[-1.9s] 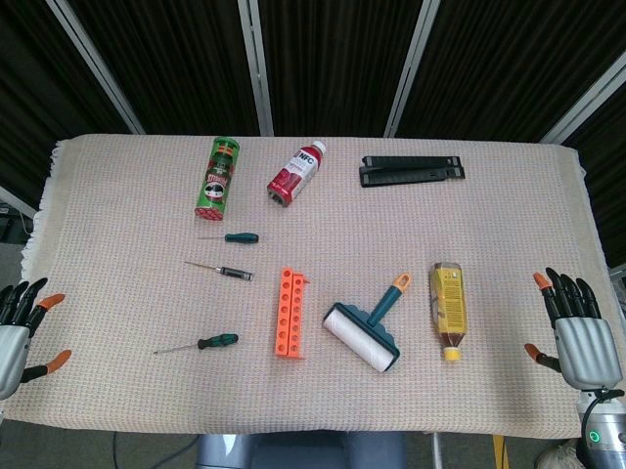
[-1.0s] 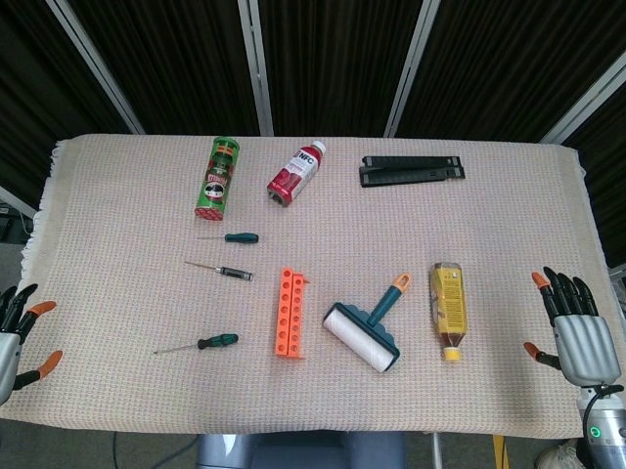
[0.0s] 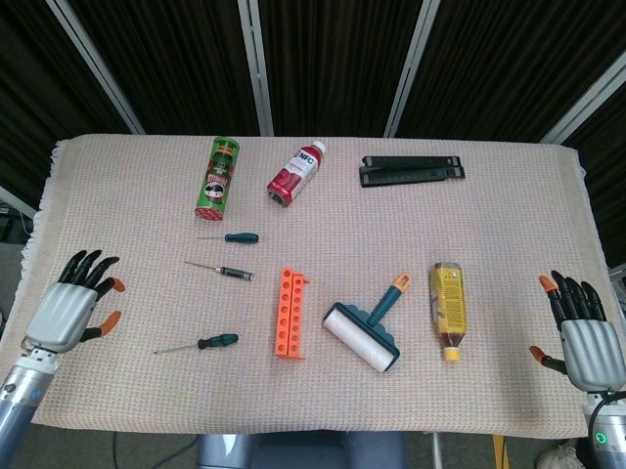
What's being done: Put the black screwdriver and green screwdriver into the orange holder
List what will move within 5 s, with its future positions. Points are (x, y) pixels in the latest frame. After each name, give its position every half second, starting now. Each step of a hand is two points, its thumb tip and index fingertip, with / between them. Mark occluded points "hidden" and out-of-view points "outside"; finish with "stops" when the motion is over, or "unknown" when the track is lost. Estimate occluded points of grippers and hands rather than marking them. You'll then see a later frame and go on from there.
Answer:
black screwdriver: (223, 271) (223, 271) (223, 271) (223, 271) (223, 271) (224, 270) (229, 265) (243, 258) (270, 257) (277, 266) (276, 265)
left robot hand: (119, 313)/(123, 289) (186, 286)/(193, 263) (225, 277)/(232, 259) (244, 279)/(248, 264) (245, 282)/(249, 269) (248, 279)/(250, 269) (252, 273)/(254, 263) (259, 261)/(260, 252) (267, 254)/(269, 243) (269, 261)/(272, 248) (270, 260)/(273, 247)
right robot hand: (532, 348)/(541, 278) (534, 350)/(544, 278) (537, 349)/(549, 278) (539, 349)/(553, 278) (542, 349)/(557, 278) (545, 349)/(561, 278) stops

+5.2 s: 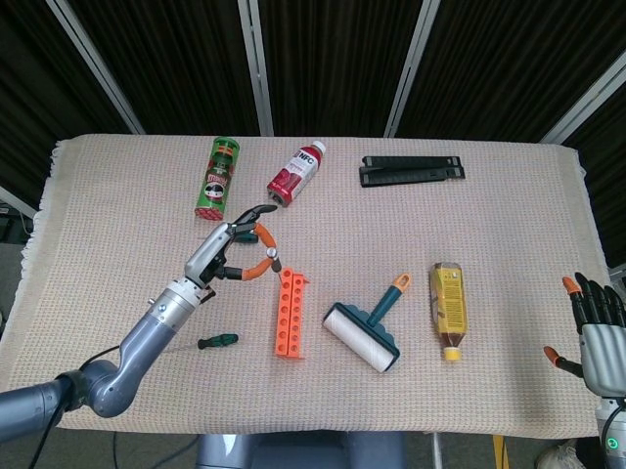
black screwdriver: (276, 265) (279, 268) (280, 275) (279, 284) (278, 288) (277, 288) (278, 288) (279, 290) (273, 296) stops
orange holder: (291, 314) (291, 314) (290, 314) (286, 318) (285, 320) (284, 320) (281, 320) (282, 320) (281, 331) stops
left robot hand: (271, 260)/(273, 247) (275, 262)/(277, 249) (275, 269)/(277, 257) (276, 282)/(278, 270) (275, 287)/(277, 276) (275, 287)/(277, 276) (277, 288)/(279, 277) (280, 290)/(283, 278) (274, 278)/(289, 263) (276, 275)/(296, 263) (283, 275)/(307, 270)

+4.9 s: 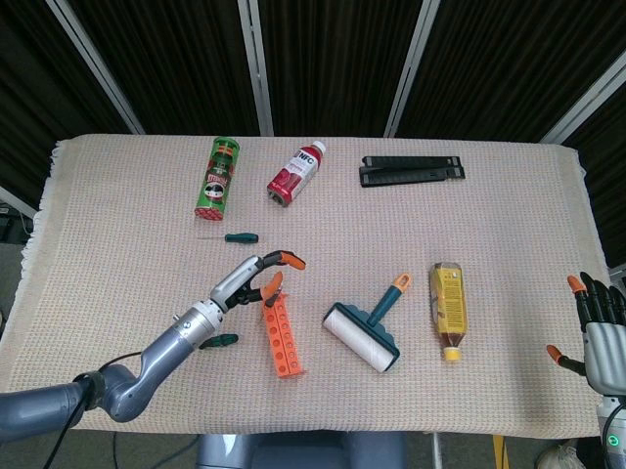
black screwdriver: (272, 297) (272, 297) (272, 297) (272, 297) (270, 299) (267, 302) (264, 305) stops
left robot hand: (281, 274)/(304, 267) (291, 281)/(316, 283) (290, 282)/(314, 292) (282, 280)/(303, 294) (274, 278)/(294, 296) (269, 280)/(288, 298) (263, 280)/(282, 298) (258, 278)/(279, 297) (259, 276)/(280, 295) (261, 275)/(281, 293) (265, 272)/(286, 288)

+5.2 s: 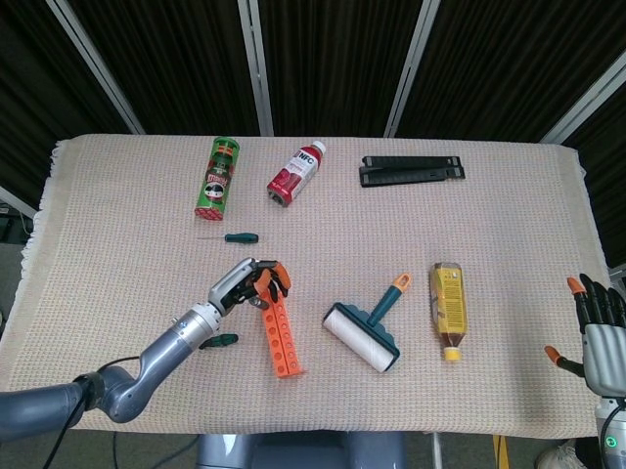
left robot hand: (267, 271)/(289, 286) (269, 269)/(297, 253) (243, 266)/(261, 229) (198, 272)/(212, 258) (181, 271)/(188, 251) (214, 254)/(223, 231) (235, 250)/(243, 224) (246, 248)/(253, 227) (251, 246)/(256, 230) (254, 239)/(258, 226) (249, 234)/(252, 220)
right robot hand: (546, 347)/(569, 278) (547, 348)/(570, 279) (545, 349)/(568, 279) (540, 348)/(558, 279) (535, 350)/(551, 280) (539, 348)/(557, 279) (545, 347)/(565, 279) (551, 348)/(575, 279) (556, 349)/(582, 280) (554, 350)/(580, 281) (549, 352)/(572, 282)

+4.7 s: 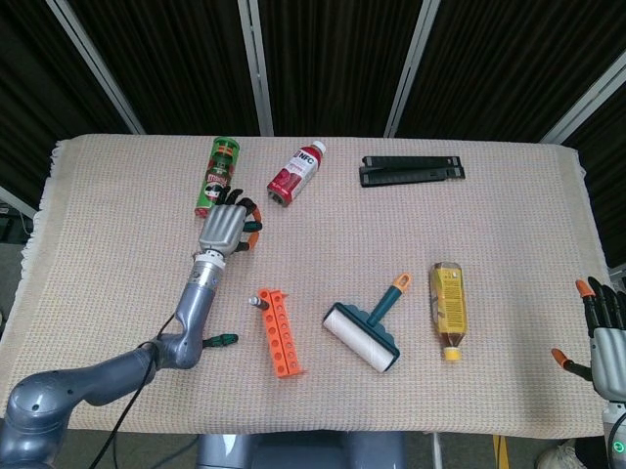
green screwdriver: (241, 229) (235, 229) (241, 248) (265, 316) (280, 341) (289, 352) (284, 347) (282, 345) (284, 346) (287, 343) (288, 342)
left robot hand: (256, 234)/(259, 221) (242, 234)/(246, 218) (233, 252)/(242, 234) (256, 315)/(270, 298) (276, 340)/(290, 327) (286, 359)/(300, 345) (282, 354)/(295, 340) (280, 351)/(293, 337) (282, 351)/(294, 338) (286, 348)/(297, 335) (287, 347)/(298, 334)
right robot hand: (553, 351)/(578, 281) (545, 352)/(567, 283) (542, 354)/(563, 285) (545, 354)/(567, 286) (547, 356)/(570, 286) (549, 356)/(573, 287) stops

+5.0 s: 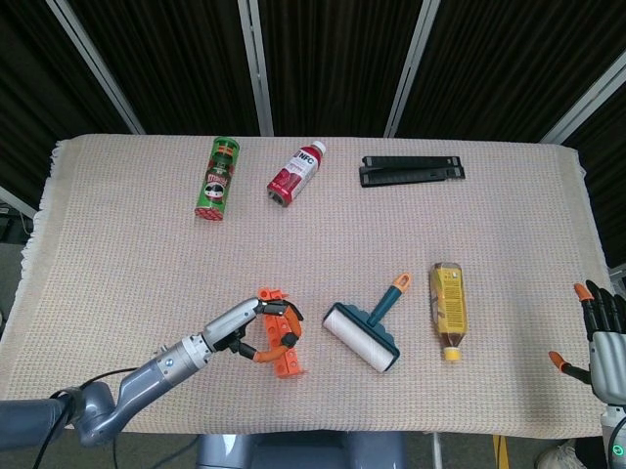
left robot hand: (287, 347)/(298, 334) (286, 346)/(297, 333) (287, 351)/(309, 322) (279, 342)/(308, 333) (292, 338)/(323, 329) (312, 350)/(341, 320) (312, 361)/(338, 321) (309, 356)/(335, 322) (313, 354)/(327, 359) (317, 343)/(322, 354) (312, 347)/(317, 360)
right robot hand: (551, 353)/(576, 284) (551, 352)/(577, 283) (552, 352)/(578, 283) (552, 352)/(579, 283) (553, 353)/(580, 284) (556, 354)/(584, 285) (557, 354)/(585, 285) (558, 355)/(587, 286) (561, 356)/(593, 288) stops

